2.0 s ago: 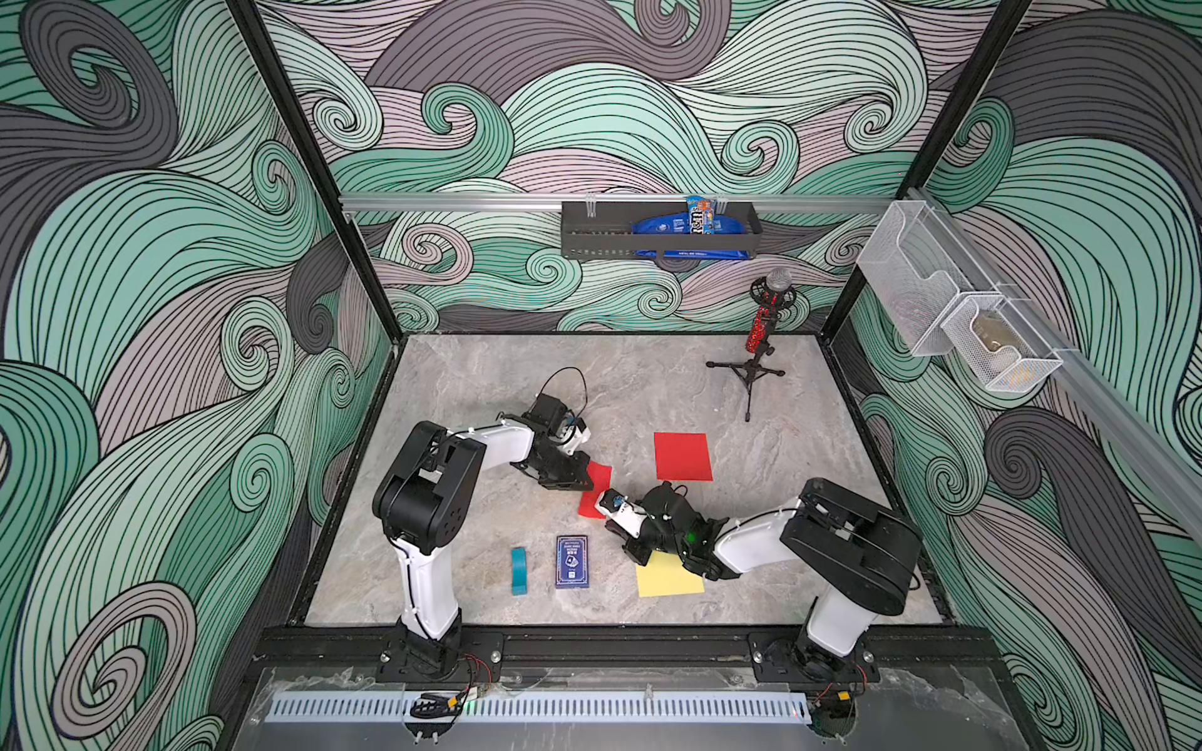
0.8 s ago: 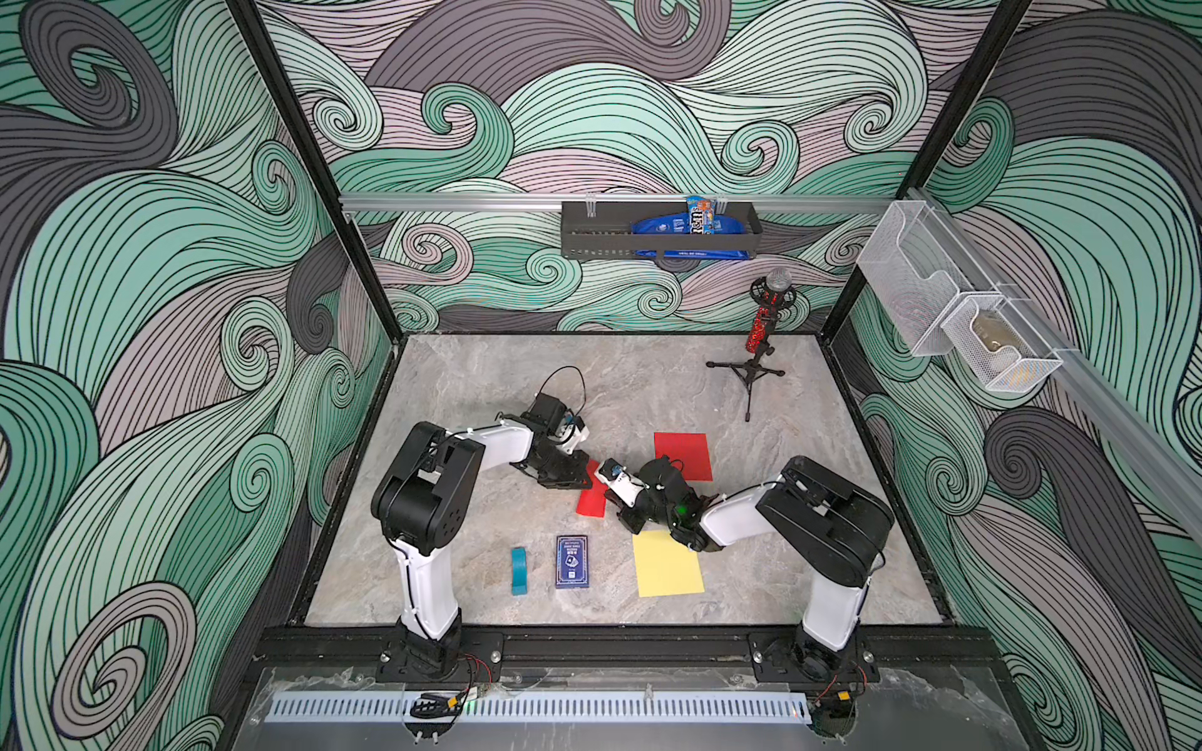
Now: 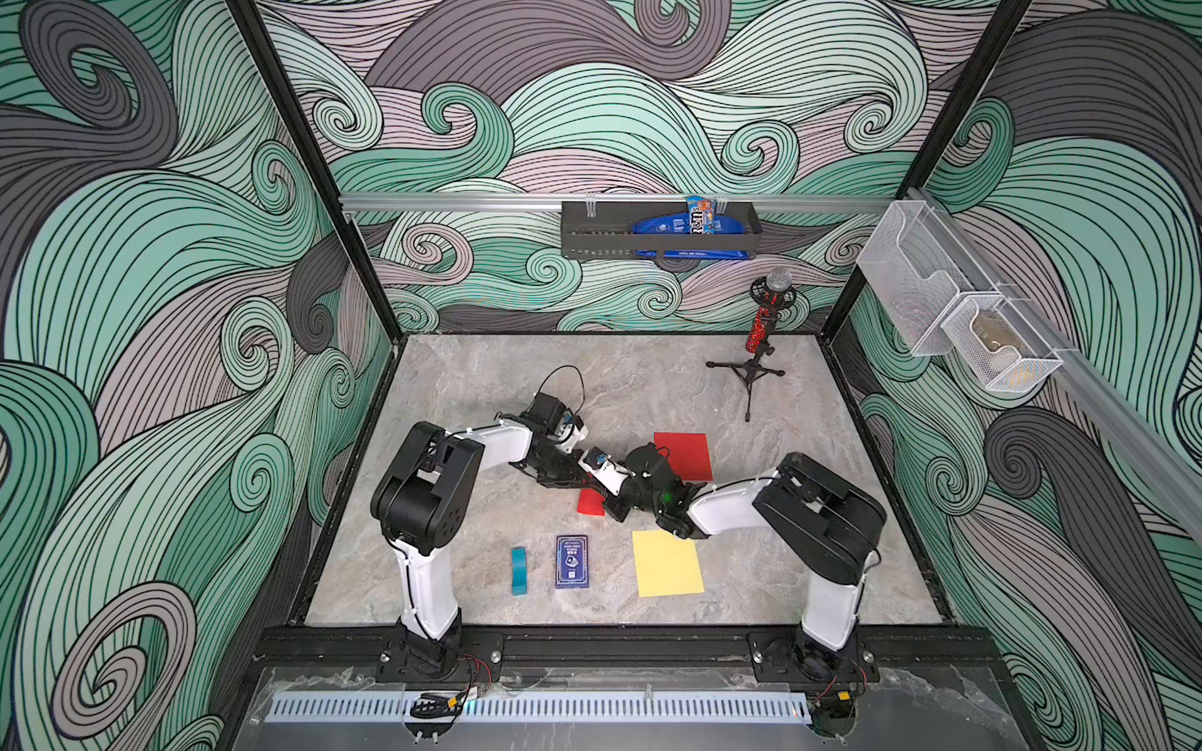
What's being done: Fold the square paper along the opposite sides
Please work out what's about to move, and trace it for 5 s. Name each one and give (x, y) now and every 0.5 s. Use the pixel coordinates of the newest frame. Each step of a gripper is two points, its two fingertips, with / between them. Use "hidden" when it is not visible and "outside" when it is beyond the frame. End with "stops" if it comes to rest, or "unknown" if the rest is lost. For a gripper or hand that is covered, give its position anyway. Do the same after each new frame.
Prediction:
red paper: (594, 488) (594, 488) (592, 487) (590, 484) (590, 484) (591, 472) (601, 443) (603, 436) (603, 434) (597, 425) (588, 410)
robot's left gripper: (587, 485)/(588, 485) (586, 484)/(587, 484) (583, 483)/(585, 483) (582, 482)/(584, 482) (582, 482)/(584, 482) (581, 481)/(582, 481) (595, 441)/(596, 441) (597, 434)/(598, 433) (597, 432)/(597, 431) (579, 435)/(590, 425) (554, 448)/(571, 439)
robot's right gripper: (589, 485)/(591, 483) (598, 507)/(599, 505) (601, 523)/(602, 520) (591, 453)/(593, 452) (597, 461)/(598, 460) (607, 457)/(616, 450) (625, 438)/(637, 436) (617, 444)/(621, 449) (615, 450)/(616, 451) (612, 435)/(612, 435) (600, 417)/(600, 418)

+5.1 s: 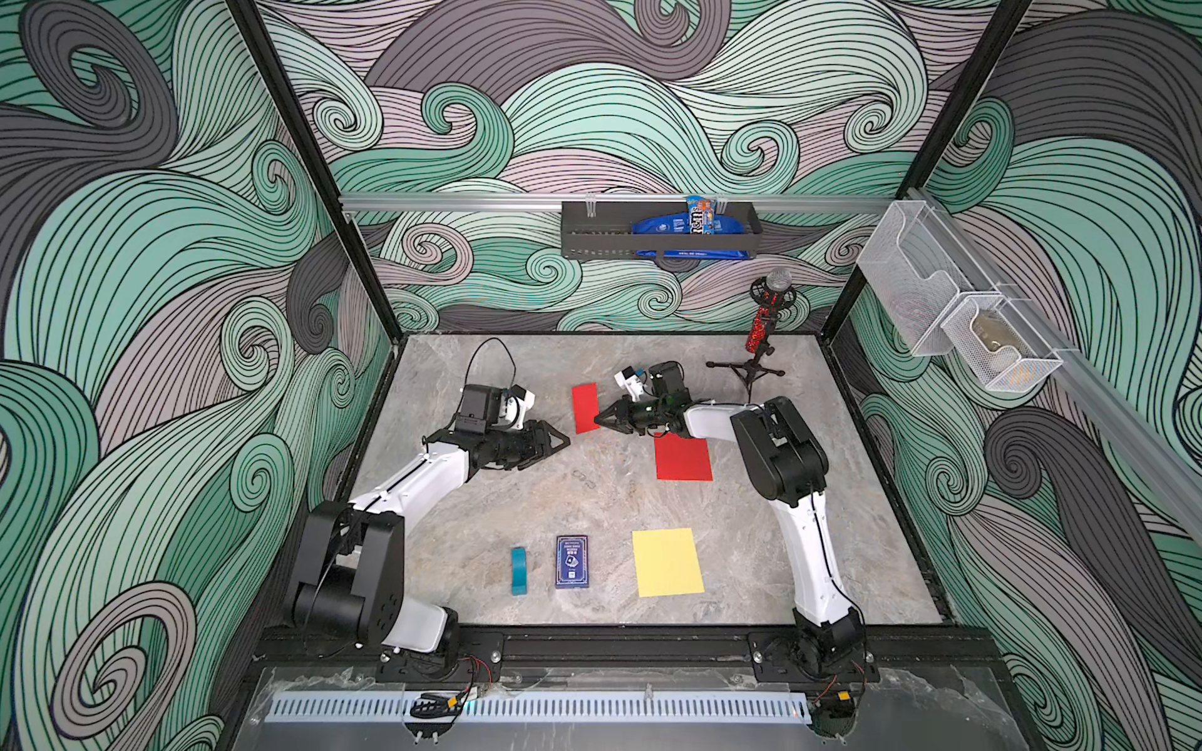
red paper: (682, 456) (682, 456) (682, 456) (682, 456) (680, 457) (665, 462) (631, 475) (631, 475) (630, 475) (625, 473) (616, 470)
robot's left gripper: (554, 451)/(570, 442) (554, 449)/(570, 442) (554, 449)/(569, 441) (562, 455)/(579, 449) (583, 454)/(602, 449) (582, 454)/(601, 449) (578, 469)/(596, 464) (585, 480)/(611, 475) (597, 482)/(623, 477) (600, 480)/(626, 475) (599, 481)/(614, 477)
robot's right gripper: (595, 420)/(596, 420) (584, 422)/(588, 424) (587, 421)/(595, 424) (636, 417)/(653, 417) (678, 447)/(703, 444) (663, 463)/(686, 459) (630, 473)/(651, 469) (652, 446)/(674, 448) (656, 475)/(672, 478) (635, 477)/(649, 477) (624, 480)/(638, 479)

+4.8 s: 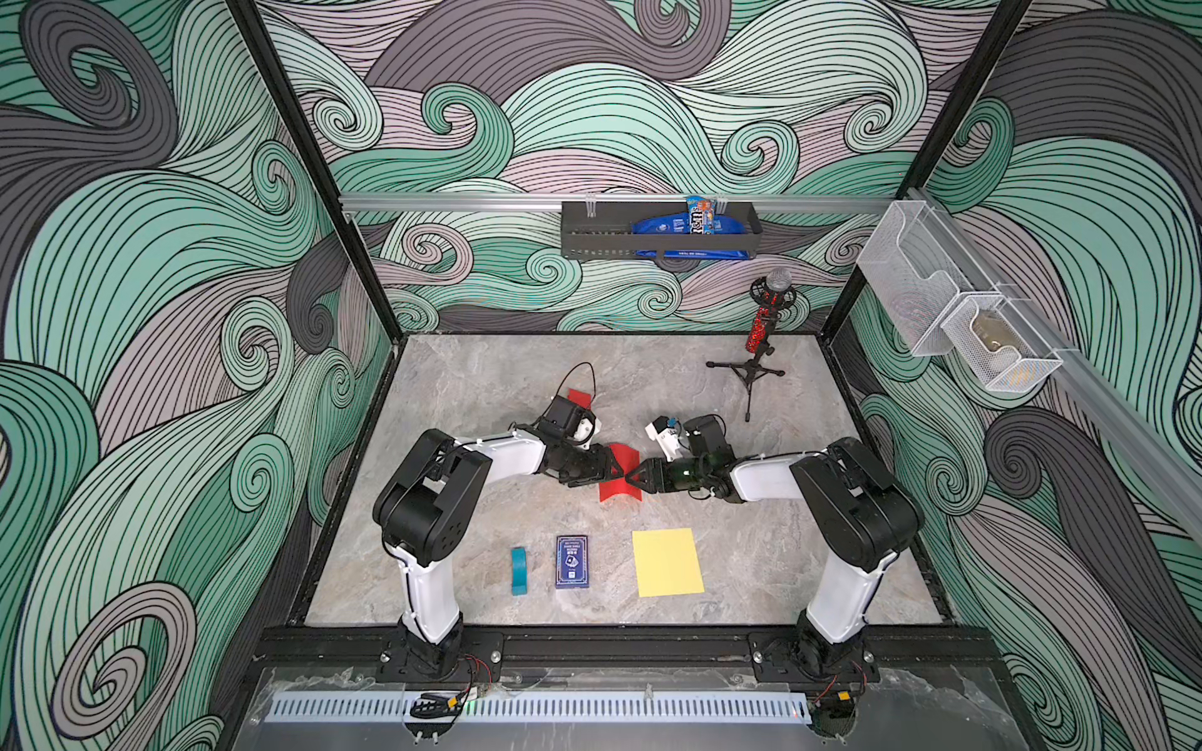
red paper: (620, 471) (612, 469) (608, 464) (612, 454) (614, 445) (614, 437) (610, 441) (611, 444) (608, 438) stops
robot's left gripper: (599, 479)/(622, 474) (597, 481)/(607, 479) (595, 458)/(602, 456) (600, 460)/(605, 457) (602, 456)/(606, 453) (587, 448)/(600, 438) (590, 442)/(597, 436) (593, 437)/(593, 437) (594, 428)/(595, 427) stops
robot's right gripper: (626, 479)/(639, 479) (626, 478)/(640, 478) (642, 448)/(654, 447) (636, 452)/(640, 454) (621, 453)/(621, 455) (629, 442)/(628, 442) (628, 447)/(628, 448) (632, 449)/(632, 449) (632, 428)/(634, 429) (618, 438)/(621, 439) (630, 437)/(629, 437)

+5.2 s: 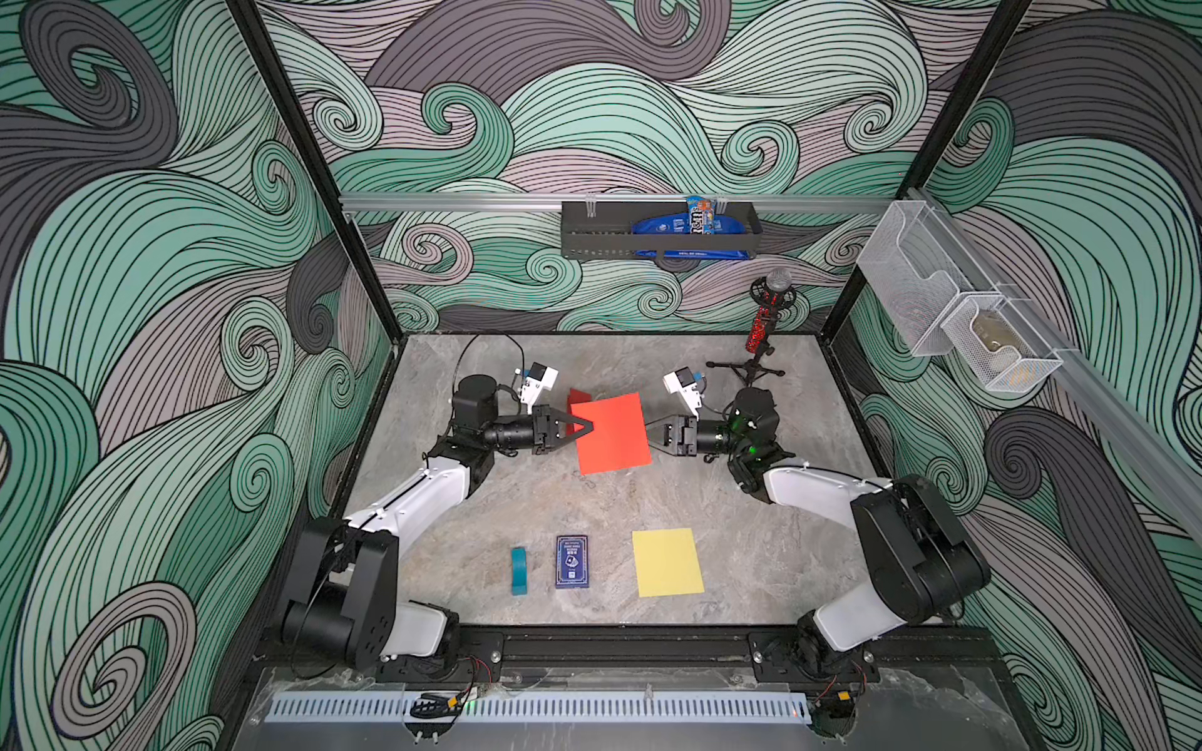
robot's right gripper: (633, 434)/(632, 434) (614, 449)/(610, 448) (595, 454)/(592, 451) (606, 445)/(604, 444) (606, 442)/(604, 441) (593, 452)/(592, 452) stops

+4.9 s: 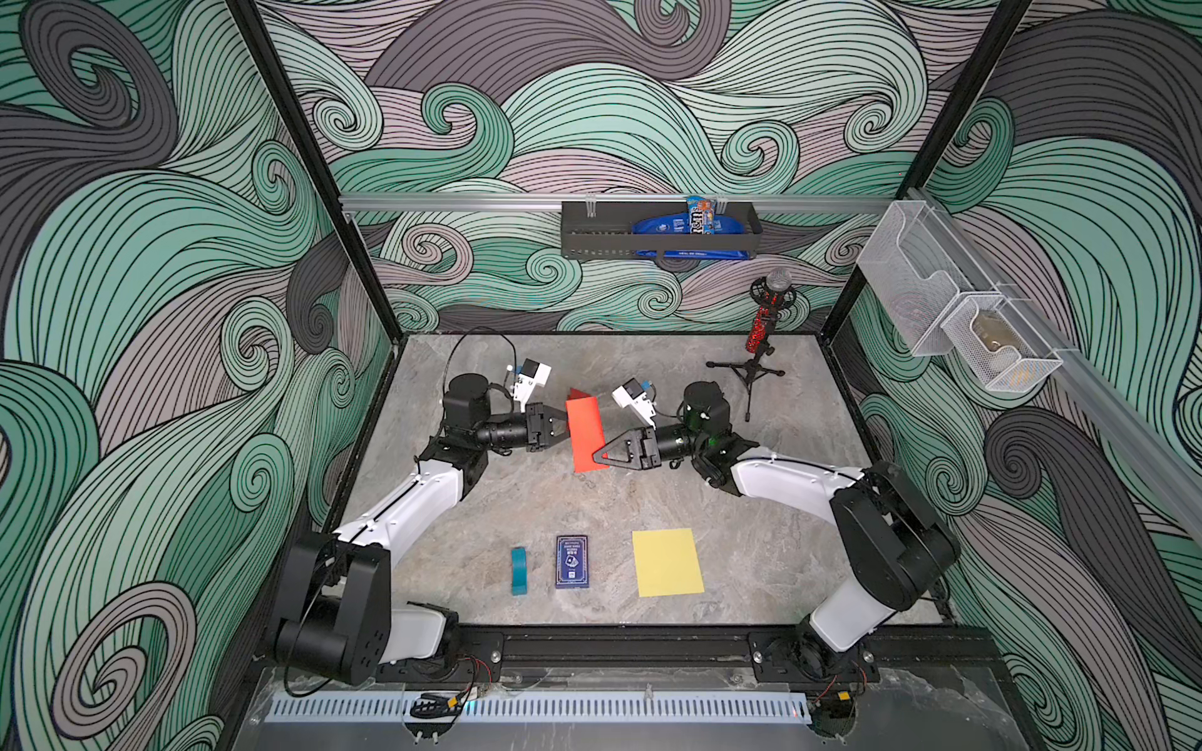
red paper: (588, 434) (590, 432) (594, 426) (594, 422) (595, 422) (602, 457) (608, 492) stops
robot's left gripper: (585, 424)/(586, 424) (579, 423)/(583, 420) (564, 427)/(574, 428) (586, 430)/(592, 430) (591, 419)/(592, 419) (608, 464)/(610, 464) (605, 489)/(606, 489) stops
robot's right gripper: (593, 458)/(593, 458) (593, 457)/(593, 457) (599, 447)/(599, 447) (599, 445)/(598, 445) (602, 449)/(601, 448) (657, 470)/(674, 446) (625, 482)/(630, 476) (614, 497)/(616, 494) (615, 497)/(617, 496) (611, 475)/(612, 474) (627, 478)/(627, 477)

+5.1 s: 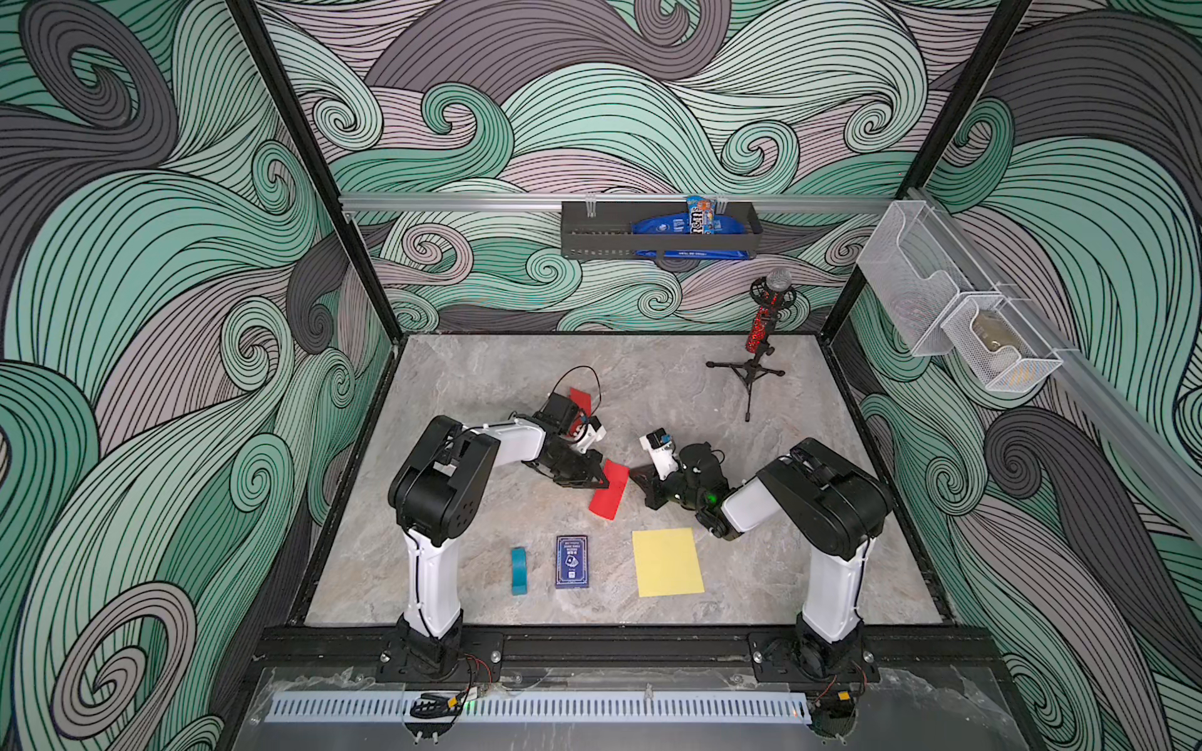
robot's right gripper: (631, 474)/(631, 473) (625, 464)/(626, 464) (626, 471)/(627, 470) (629, 474)/(629, 473) (614, 491)/(614, 490) (614, 493)/(614, 493) (615, 495)/(615, 495) (612, 505)/(612, 505) (611, 516)/(611, 515) (610, 526)/(610, 525) (615, 533)/(616, 532)

